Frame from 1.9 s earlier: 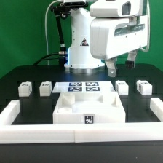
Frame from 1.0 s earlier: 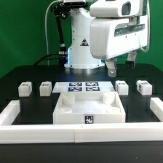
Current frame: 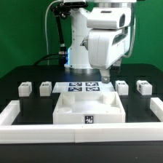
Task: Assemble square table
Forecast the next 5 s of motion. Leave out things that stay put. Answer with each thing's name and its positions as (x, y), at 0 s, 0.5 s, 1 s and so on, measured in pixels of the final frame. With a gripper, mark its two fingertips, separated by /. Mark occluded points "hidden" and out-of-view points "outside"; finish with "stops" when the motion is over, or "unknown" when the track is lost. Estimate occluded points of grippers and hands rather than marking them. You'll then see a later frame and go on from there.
white square tabletop: (89, 109) (89, 109) (89, 109) (89, 109) (89, 109) (89, 109) (89, 109) (89, 109) (92, 110) (104, 111) (113, 112)
gripper: (107, 82)/(113, 75) (100, 86)/(100, 78) (99, 87)/(99, 79) (94, 95)/(94, 87) (93, 96)/(93, 87) (93, 104)/(93, 94) (93, 101)/(93, 97) (93, 99)/(93, 98) (94, 100)/(94, 99) (100, 101)/(100, 100) (110, 102)/(110, 102)

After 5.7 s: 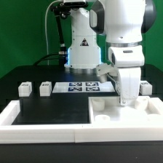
gripper: (123, 104)/(123, 103) (124, 107)/(121, 100) (124, 109)/(120, 99) (120, 90)/(123, 84) (126, 85)/(132, 81) (124, 83)/(140, 79) (130, 82)/(152, 79) (137, 82)/(159, 79) (136, 82)/(157, 80) (134, 81)/(155, 80) (135, 82)/(155, 80)

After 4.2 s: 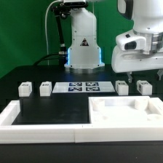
white table leg: (144, 87) (144, 87) (144, 87) (144, 87) (145, 87) (145, 85) (144, 77) (146, 70) (149, 67) (151, 70) (152, 73)
gripper: (135, 83)/(156, 80) (134, 81)/(154, 79) (136, 83)/(156, 81) (136, 86)/(155, 85) (139, 87)/(151, 86) (141, 87)/(149, 86) (138, 71)/(147, 70) (139, 77)/(148, 76) (144, 67)/(154, 65) (142, 75)/(153, 73) (141, 64)/(153, 62)

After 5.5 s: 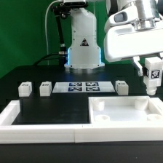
white table leg: (153, 75) (152, 79) (156, 84) (156, 98) (158, 101) (159, 101) (160, 101) (160, 101) (160, 101) (160, 101) (158, 101)
gripper: (146, 75)/(157, 73) (145, 79)/(157, 78) (148, 83)/(160, 81) (148, 98)/(160, 96) (150, 102)/(162, 100) (150, 102)/(162, 100) (142, 103)/outside (143, 91)/outside (146, 94)/outside (148, 94)/outside (154, 94)/outside

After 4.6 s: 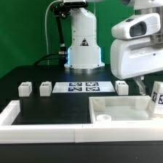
white table leg: (160, 101) (158, 101) (156, 100) (156, 101) (157, 101) (159, 101) (159, 101) (159, 101) stops
gripper: (148, 94)/outside (153, 94)/outside (149, 94)/(162, 91) (149, 93)/outside (154, 94)/outside (150, 93)/outside (147, 94)/outside (152, 96)/outside (145, 99)/outside (144, 101)/(159, 93) (153, 99)/outside

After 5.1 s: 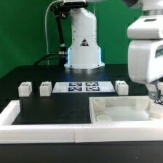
white table leg: (160, 101) (160, 101) (157, 100) (156, 100) (155, 101) (154, 102) (155, 102) (156, 102) stops
gripper: (156, 98)/outside (160, 95)/outside (158, 96)/outside (154, 96)/outside (147, 95)/(162, 94) (146, 95)/(160, 95) (148, 95)/(160, 96) (141, 95)/outside (142, 98)/outside (147, 98)/outside (152, 98)/outside

